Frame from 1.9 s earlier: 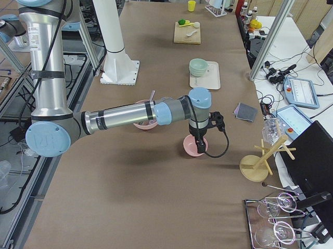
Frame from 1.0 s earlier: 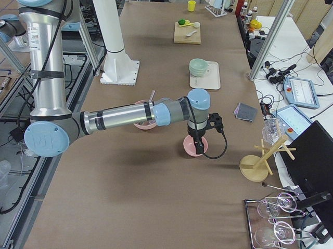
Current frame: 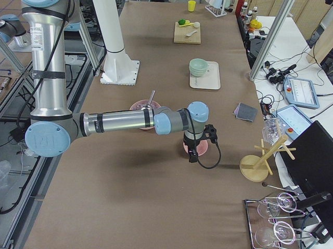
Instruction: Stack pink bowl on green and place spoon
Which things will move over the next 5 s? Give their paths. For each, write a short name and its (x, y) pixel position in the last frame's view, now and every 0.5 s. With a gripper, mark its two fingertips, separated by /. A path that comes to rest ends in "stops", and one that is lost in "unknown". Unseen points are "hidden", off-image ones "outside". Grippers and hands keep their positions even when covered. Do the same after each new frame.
small pink bowl: (195, 146) (195, 146) (195, 146) (196, 143) (198, 140) (204, 107) (200, 86) (194, 69) (190, 58) stops
robot's left gripper: outside/(177, 0) outside/(177, 4) (180, 0)/(178, 5) (181, 1)/(178, 5) (181, 3)/(179, 7) (183, 11)/(184, 15) (190, 20)/(193, 24) (189, 27)/(192, 31) (189, 31)/(192, 35) (189, 33)/(191, 35) (190, 34)/(190, 34)
robot's right gripper: (187, 146)/(191, 161) (190, 152)/(194, 167) (193, 150)/(195, 164) (195, 151)/(195, 163) (196, 151)/(196, 152) (202, 117)/(202, 117) (200, 85)/(200, 85) (191, 68)/(191, 68) (188, 64)/(188, 65) stops

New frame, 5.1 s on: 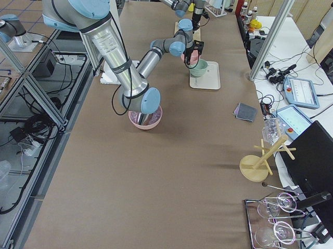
small pink bowl: (190, 57) (195, 58) (197, 59) hidden hidden hidden (199, 64) stops
white spoon: hidden hidden hidden hidden hidden (200, 53) (202, 56) (202, 58) (201, 60) stops
robot's left gripper: (190, 34)/(190, 34) (192, 35)/(193, 35) (192, 34)/(193, 34) (193, 34)/(193, 35) (195, 45)/(196, 45) (200, 56)/(200, 56) (201, 57)/(201, 57) (196, 51)/(201, 53) (191, 27)/(195, 30) (187, 8)/(185, 12) (185, 1)/(182, 5)
robot's right gripper: (189, 64)/(188, 64) (192, 64)/(192, 65) (196, 66)/(196, 67) (198, 65)/(197, 68) (202, 68)/(199, 79) (204, 86)/(202, 99) (204, 91)/(203, 104) (206, 94)/(204, 107) (205, 114)/(206, 128) (206, 133)/(210, 149) (205, 151)/(210, 167)

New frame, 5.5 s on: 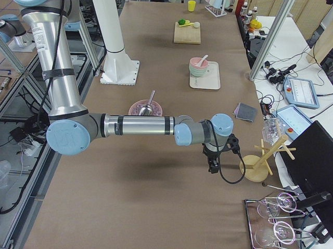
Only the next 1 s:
robot's right gripper: (205, 154)/(210, 170) (203, 152)/(209, 168) (202, 148)/(209, 164)

